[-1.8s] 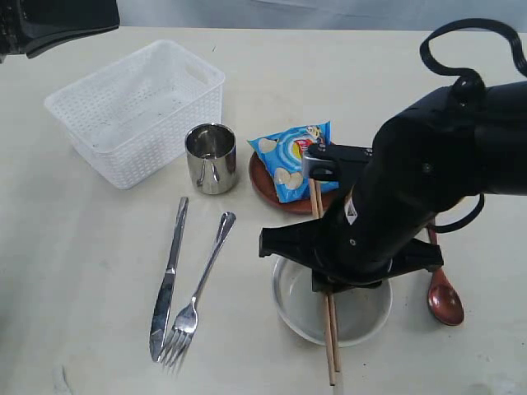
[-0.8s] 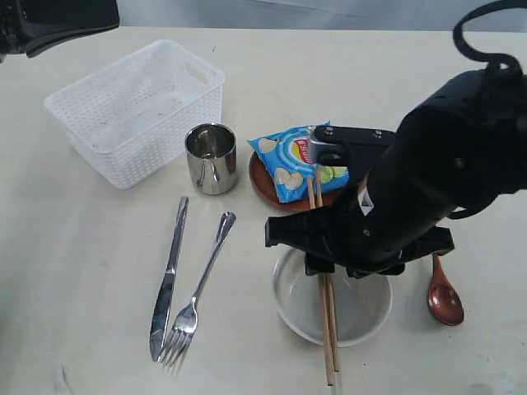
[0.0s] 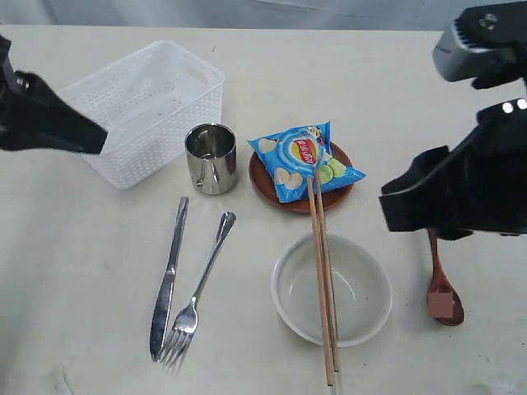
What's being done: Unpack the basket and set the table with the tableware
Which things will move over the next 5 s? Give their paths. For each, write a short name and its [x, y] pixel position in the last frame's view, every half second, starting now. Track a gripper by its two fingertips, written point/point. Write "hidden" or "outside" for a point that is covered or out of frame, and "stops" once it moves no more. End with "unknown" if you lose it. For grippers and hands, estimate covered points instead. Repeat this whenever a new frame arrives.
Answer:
silver fork: [198, 292] [198, 292] [198, 292] [198, 292] [198, 292] [198, 292] [200, 289] [217, 280] [227, 276] stops
robot's left gripper: [101, 142]/[101, 142] [115, 210]/[115, 210] [161, 206]/[164, 208] [168, 252]/[194, 267] [181, 279]/[206, 292] [185, 293]/[209, 306] [199, 297]/[201, 298] [214, 289]/[216, 289] [231, 282]/[233, 282] [231, 282]/[234, 282] [220, 283]/[245, 281]
robot's right gripper: [386, 199]/[432, 184] [466, 170]/[517, 149] [469, 166]/[520, 145] [469, 167]/[520, 145] [472, 170]/[523, 148] [472, 170]/[524, 149] [473, 171]/[525, 150] [473, 176]/[525, 155] [473, 184]/[524, 164] stops

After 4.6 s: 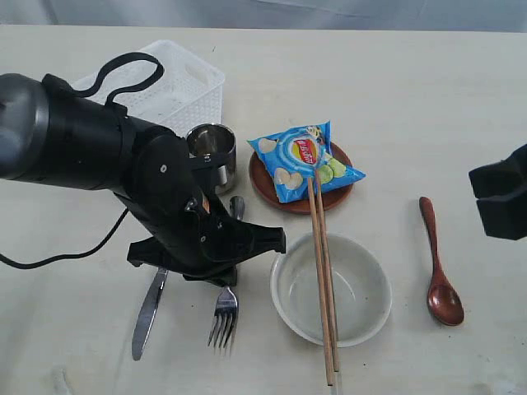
silver table knife: [159, 280] [159, 280] [159, 280] [159, 280] [159, 280] [167, 281] [190, 279] stops
robot's left gripper: [231, 282]/[234, 282] [220, 282]/[245, 280] [145, 239]/[170, 247] [135, 261]/[171, 276] [153, 265]/[179, 273] [172, 268]/[181, 269] [191, 264]/[200, 264] [182, 260]/[213, 259] [163, 183]/[163, 183] [9, 120]/[9, 120] outside
robot's right gripper: [473, 184]/[524, 164] [472, 185]/[523, 165] [472, 185]/[523, 165] [474, 188]/[525, 167] [476, 189]/outside [477, 190]/outside [477, 190]/outside [477, 191]/outside [488, 214]/outside [510, 160]/[510, 160] [521, 153]/[521, 153]

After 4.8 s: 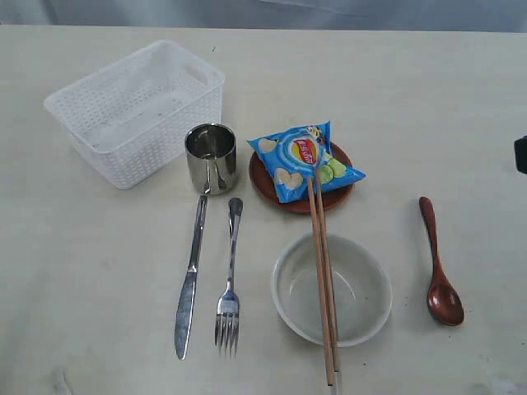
robot's right gripper: [521, 153]/[521, 153] outside outside outside outside outside stops

